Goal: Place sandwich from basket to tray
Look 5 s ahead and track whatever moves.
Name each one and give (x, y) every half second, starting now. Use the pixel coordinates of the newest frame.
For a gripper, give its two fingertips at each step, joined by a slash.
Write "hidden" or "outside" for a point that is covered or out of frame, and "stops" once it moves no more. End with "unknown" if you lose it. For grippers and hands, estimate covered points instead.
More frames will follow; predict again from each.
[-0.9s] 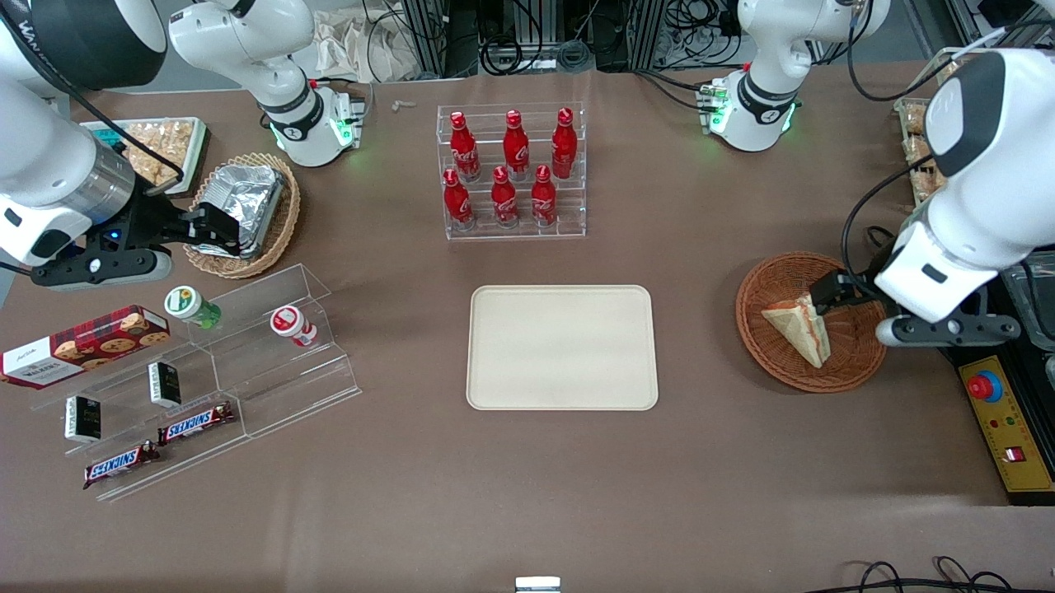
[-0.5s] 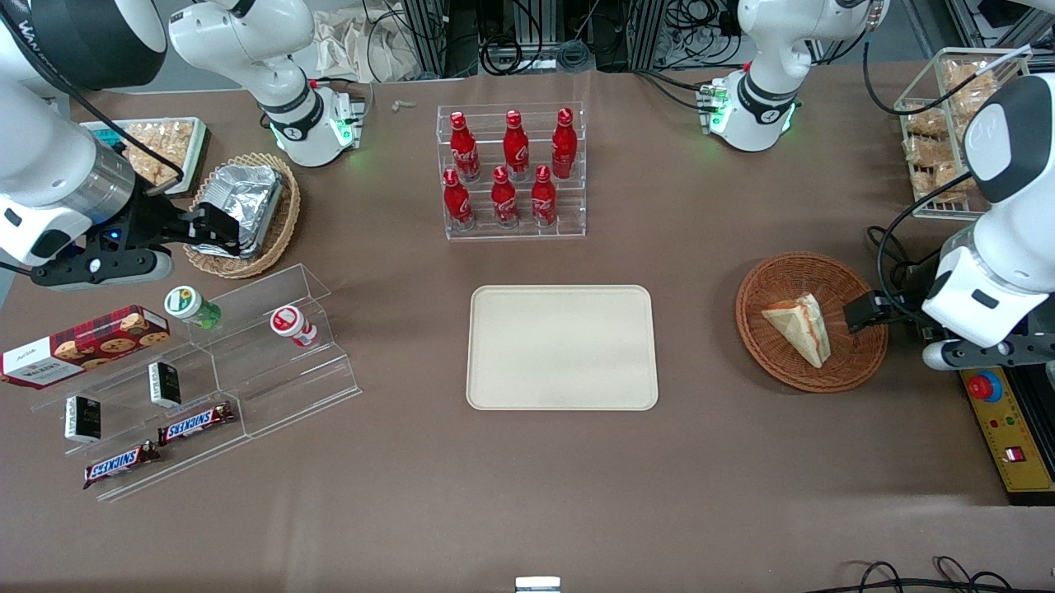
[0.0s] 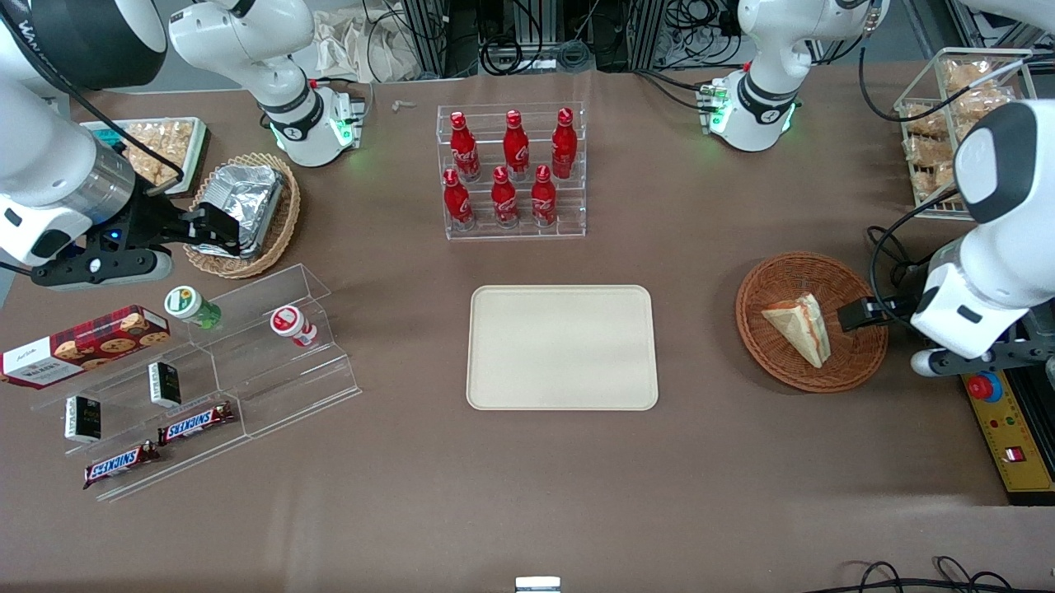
wrapped triangular sandwich: (801, 328) (801, 328) (801, 328) (801, 328) (801, 328) (801, 328) (801, 328) (801, 328) (804, 330) (807, 332) (842, 323)
gripper: (844, 328)/(904, 319) (826, 333)/(868, 307) (808, 319)/(844, 291) (801, 320)/(834, 293) (805, 320)/(835, 293) (803, 323)/(832, 297) (795, 327)/(824, 302) (788, 327)/(816, 302) (788, 324)/(805, 309) (791, 324)/(801, 316) (826, 316)/(835, 311)

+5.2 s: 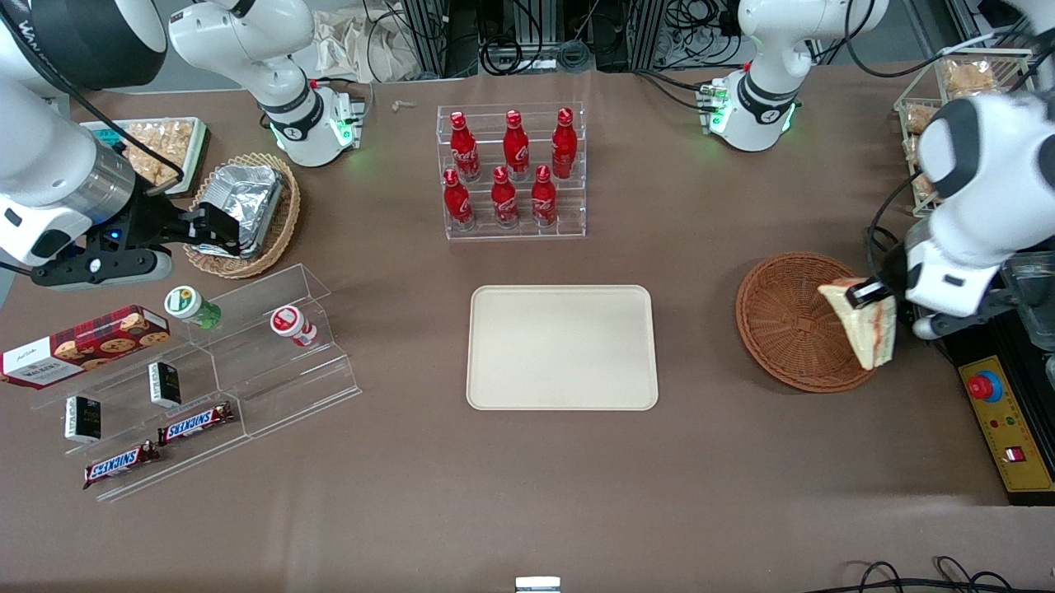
wrapped triangular sandwich: (862, 318) (857, 312) (753, 336) (661, 358) (620, 367) stops
gripper: (855, 305)/(865, 301) (871, 288)/(885, 286) (738, 315)/(750, 313) (641, 344)/(652, 342) (614, 349)/(623, 348) (623, 346)/(632, 346) (613, 346)/(645, 347) (608, 351)/(652, 350) (645, 346)/(695, 341) (715, 321)/(775, 313) (808, 291)/(876, 287)

